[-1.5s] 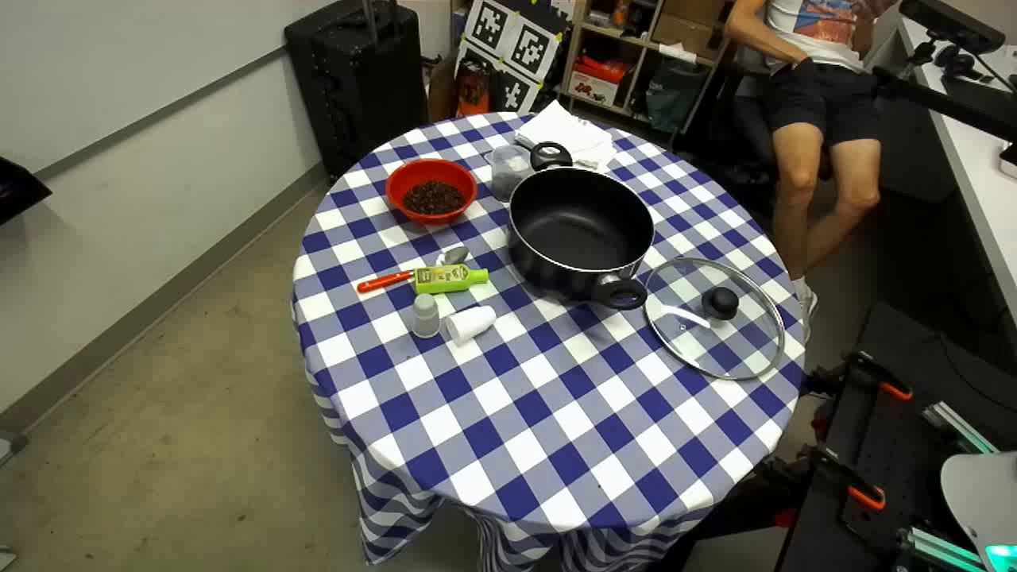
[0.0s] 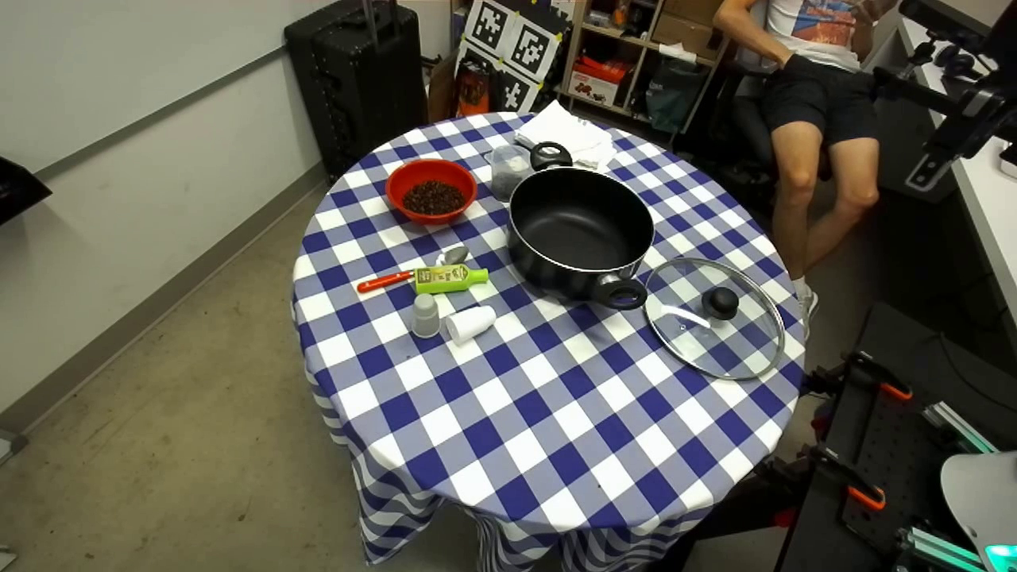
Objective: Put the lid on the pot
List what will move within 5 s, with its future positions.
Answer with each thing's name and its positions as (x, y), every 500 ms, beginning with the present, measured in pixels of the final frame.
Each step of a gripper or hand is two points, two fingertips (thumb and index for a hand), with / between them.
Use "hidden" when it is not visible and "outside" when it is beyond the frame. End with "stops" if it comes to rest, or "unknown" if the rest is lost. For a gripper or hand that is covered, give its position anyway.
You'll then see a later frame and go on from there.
hand on the left: (793, 57)/(790, 67) (822, 49)/(826, 56) (850, 42)/(861, 46) (852, 42)/(865, 44) outside outside outside outside (852, 43)/(868, 45) stops
hand on the right: (861, 8)/(855, 14) (858, 14)/(850, 21) (856, 19)/(845, 28) outside outside outside outside outside (849, 25)/(828, 35) (844, 25)/(823, 35) (837, 23)/(816, 34)
gripper: (958, 153)/(916, 183) (911, 216)/(865, 246) (854, 241)/(809, 261) (825, 279)/(786, 292) (793, 302)/(764, 311) (781, 304)/(751, 311) (780, 303)/(751, 310) (777, 302)/(747, 309) (750, 304)/(710, 307) stops

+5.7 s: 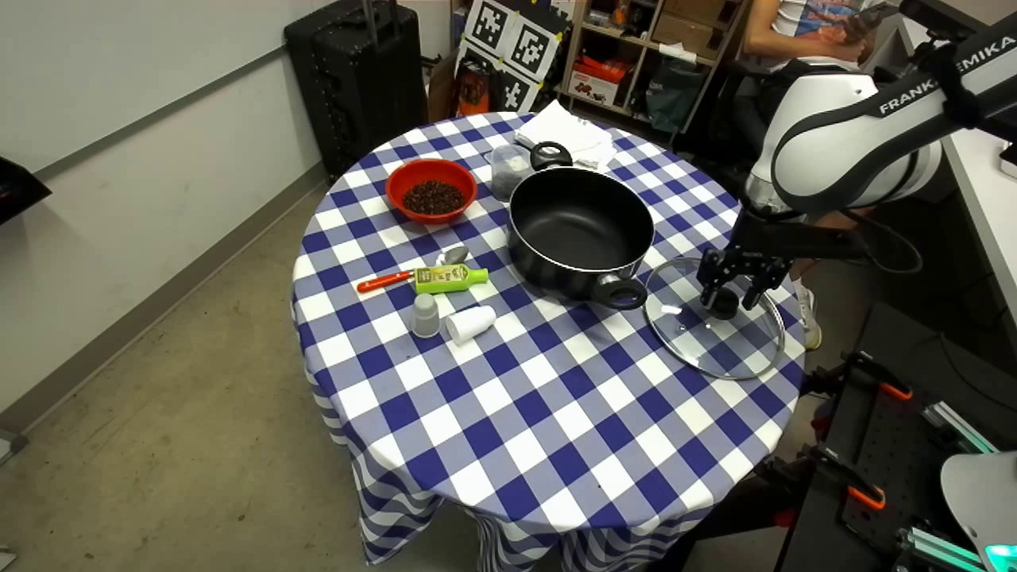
glass lid with black knob: (715, 318) (715, 318) (722, 308) (747, 260) (740, 207) (692, 200) (644, 193) (606, 192) (583, 198) (585, 207) (586, 212)
hand on the left: (850, 41)/(868, 40) (852, 41)/(869, 38) (861, 41)/(877, 37) outside (733, 147)/(722, 161) (749, 161)/(739, 176) (764, 176)/(757, 191) (768, 186)/(761, 200) (760, 190)/(752, 204) (750, 193)/(745, 207) (760, 163)/(749, 174)
hand on the right: (844, 25)/(823, 35) (847, 24)/(825, 33) (863, 18)/(841, 29) outside outside outside outside (923, 52)/(943, 59) (929, 63)/(949, 68) (924, 66)/(942, 73) (951, 61)/(977, 68)
gripper: (744, 307)/(705, 306) (736, 309)/(711, 309) (741, 304)/(716, 305) (773, 250)/(748, 253) (768, 188)/(742, 196) (713, 168)/(692, 182) (658, 164)/(646, 181) (622, 163)/(613, 181) (600, 172)/(591, 191) (602, 181)/(593, 200) (604, 186)/(595, 204)

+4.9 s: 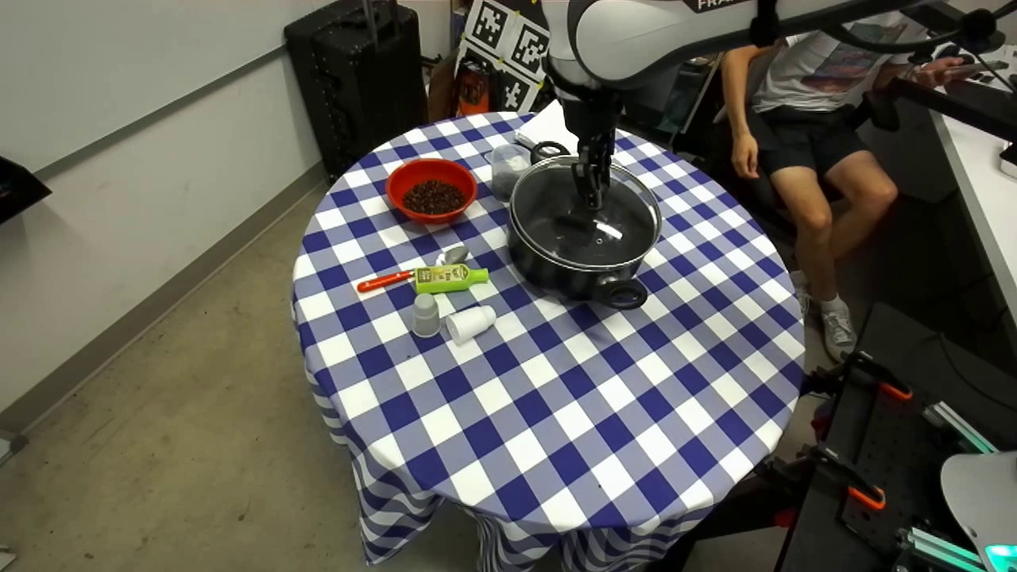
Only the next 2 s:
hand on the left: (755, 167)/(745, 178) (792, 137)/(775, 151) (853, 114)/(844, 130) (906, 60)/(917, 72) (914, 46)/(915, 61)
gripper: (604, 185)/(596, 204) (602, 189)/(594, 208) (603, 184)/(591, 211) (606, 179)/(590, 212) (625, 153)/(608, 187)

